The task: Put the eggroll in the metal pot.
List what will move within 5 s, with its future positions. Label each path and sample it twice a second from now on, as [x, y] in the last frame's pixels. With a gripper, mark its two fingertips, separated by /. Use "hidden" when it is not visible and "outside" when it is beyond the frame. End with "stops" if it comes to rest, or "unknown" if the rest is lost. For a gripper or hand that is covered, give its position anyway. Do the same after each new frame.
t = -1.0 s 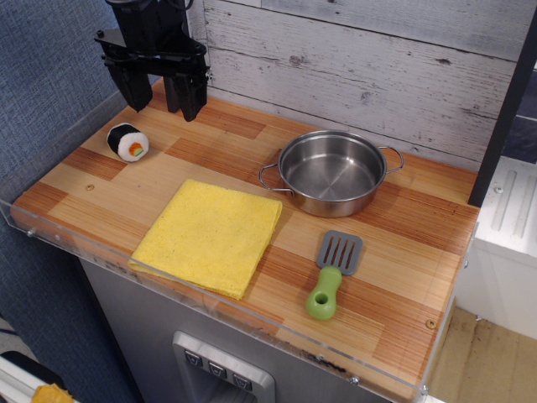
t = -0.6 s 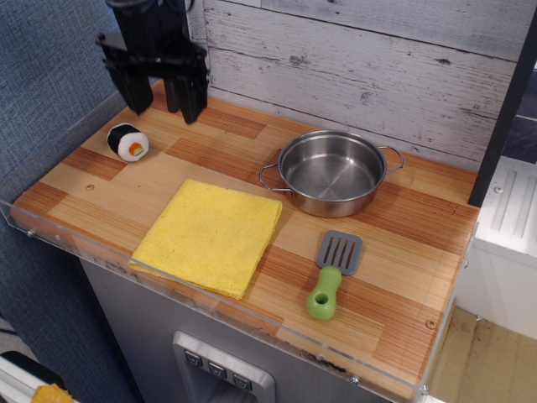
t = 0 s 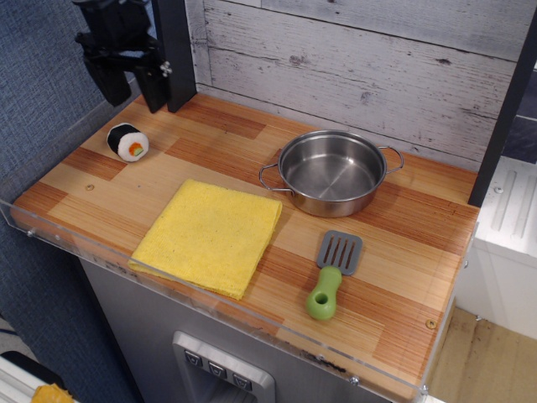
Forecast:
black and white toy sushi roll: [128, 142] [128, 142] [128, 142] [128, 140] [129, 139] [133, 138] [137, 139] [119, 117] [169, 92] [247, 130] [305, 144]
black robot gripper: [116, 105]/[154, 112] [99, 104]/[133, 112] [93, 125]/[125, 133] [93, 134]/[124, 143] [92, 143]/[123, 153] [108, 141]/[140, 152] [121, 144]/[150, 155] [103, 126]/[136, 132] [148, 101]/[189, 109] [225, 139]/[266, 148] [283, 151]/[324, 162]

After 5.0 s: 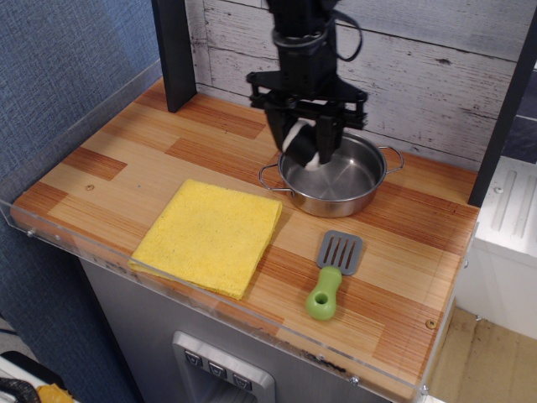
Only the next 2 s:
black and white toy sushi roll: [305, 144] [325, 138] [325, 159] [323, 170] [321, 171]
black robot gripper: [283, 151]/[324, 162] [303, 138]/[347, 150] [306, 133]/[362, 144] [258, 83]/[317, 93] [207, 37]/[266, 49]

